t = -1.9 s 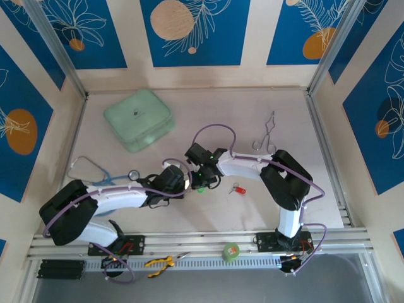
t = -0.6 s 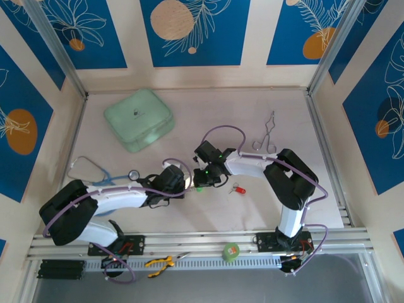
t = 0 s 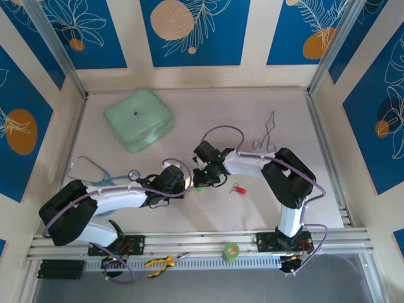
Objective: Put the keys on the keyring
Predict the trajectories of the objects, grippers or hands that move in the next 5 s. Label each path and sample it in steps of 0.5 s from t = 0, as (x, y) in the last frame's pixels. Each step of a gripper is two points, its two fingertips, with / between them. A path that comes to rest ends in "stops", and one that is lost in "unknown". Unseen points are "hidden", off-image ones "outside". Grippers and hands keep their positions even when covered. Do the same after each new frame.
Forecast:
large metal keyring: (186, 184) (187, 180) (193, 183) (203, 188) (204, 191) (199, 195) stops
key with green tag: (198, 189) hidden hidden hidden (198, 175) hidden (203, 186) (201, 182) (201, 180) (202, 181) hidden
robot's left gripper: (181, 188)/(182, 188) (172, 182)/(182, 183) (178, 166)/(184, 171) (193, 176)/(195, 182) (197, 181)/(198, 185) (198, 182)/(199, 186) (198, 186)/(198, 186) (199, 186)/(199, 186) (199, 186)/(199, 186) (198, 185)/(199, 188) (198, 186)/(199, 190)
robot's right gripper: (198, 185)/(198, 185) (199, 179)/(199, 179) (200, 170)/(201, 170) (201, 177)/(201, 177) (202, 182)/(202, 181) (201, 184)/(201, 184) (202, 187)/(202, 178) (206, 189)/(206, 183) (204, 186)/(204, 185) stops

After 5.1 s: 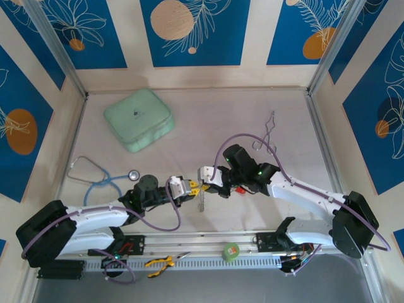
large metal keyring: (201, 195) (202, 196) (187, 176) (178, 188) (183, 188) (185, 190) (186, 191) stops
key with green tag: hidden (198, 181) (189, 162) hidden hidden hidden hidden hidden (174, 203) (176, 205) (180, 207)
robot's left gripper: (198, 186)/(199, 189) (198, 188)/(199, 189) (184, 170)/(184, 170) (174, 180)/(175, 179) (178, 187)/(178, 186) (183, 190)/(183, 189) (183, 189)/(183, 188) (183, 189)/(183, 189) (171, 179)/(177, 166) (171, 159)/(180, 165) (181, 193)/(181, 199)
robot's right gripper: (203, 187)/(203, 187) (202, 188)/(202, 183) (196, 194)/(196, 189) (182, 195)/(183, 189) (190, 195)/(192, 190) (186, 194)/(188, 189) (186, 191)/(187, 186) (185, 189)/(186, 187) (188, 188)/(188, 188) (194, 197)/(194, 196) (196, 196)/(196, 196)

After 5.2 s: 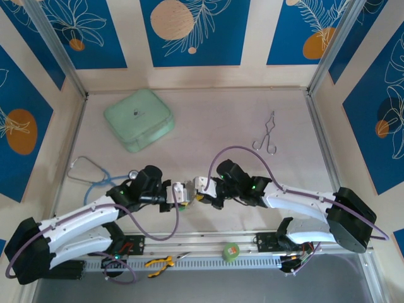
large metal keyring: (189, 193) (190, 196) (190, 198) (193, 200) stops
key with green tag: (182, 208) (185, 208) (186, 208) (191, 207) (190, 205) (191, 206) (193, 207) (191, 207) (190, 207) (194, 206) (196, 204)
robot's left gripper: (188, 195)/(188, 200) (192, 192)/(192, 197) (193, 195)/(193, 195) (194, 192)/(194, 192) (194, 191)/(194, 192) (194, 192)/(194, 192) (194, 191)/(194, 193) (193, 190)/(193, 194) (194, 190)/(194, 193) (193, 191)/(193, 191) (192, 189)/(192, 189)
robot's right gripper: (198, 196)/(198, 196) (197, 196)/(197, 196) (199, 197)/(200, 188) (198, 195)/(198, 190) (197, 194)/(197, 190) (198, 193)/(198, 189) (197, 193)/(197, 192) (199, 193)/(199, 193) (198, 193)/(198, 193) (205, 194)/(206, 184) (236, 180)/(244, 180)

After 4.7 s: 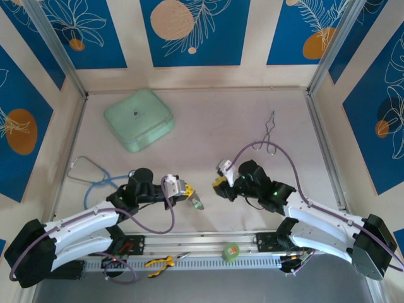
key with green tag: (196, 205) (195, 204) (193, 210) (191, 211) stops
key with red tag: hidden (238, 189) (238, 189) (238, 189) (238, 190) (233, 188) (228, 186) (224, 185) (224, 185) (224, 185) (219, 180)
robot's right gripper: (214, 184)/(218, 180) (239, 182)/(248, 183) (234, 181)/(244, 183) (233, 183)/(240, 183) (236, 184)/(240, 184) (237, 184)/(237, 184) (222, 181)/(222, 181) (219, 181)/(221, 181) (220, 182)/(224, 182) (220, 181)/(223, 181) (220, 180)/(220, 180)

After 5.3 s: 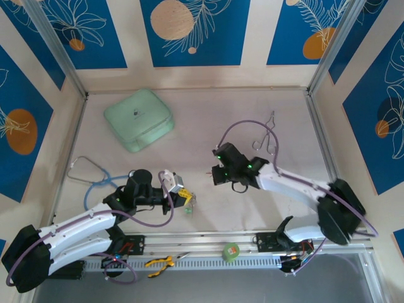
key with red tag: (210, 174) (204, 183) (199, 196) (197, 198) stops
robot's right gripper: (217, 173)/(217, 173) (206, 178)/(207, 178) (202, 195)/(202, 195) (198, 193)/(198, 193) stops

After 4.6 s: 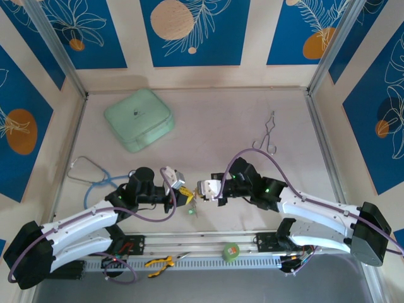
robot's right gripper: (197, 190)/(197, 190) (197, 191)/(197, 191) (196, 193)/(196, 193) (197, 192)/(197, 192) (197, 193)/(197, 193) (197, 193)/(197, 193) (198, 195)/(198, 195) (202, 207)/(199, 196) (203, 194)/(204, 187) (199, 191)/(199, 186) (197, 192)/(198, 188)

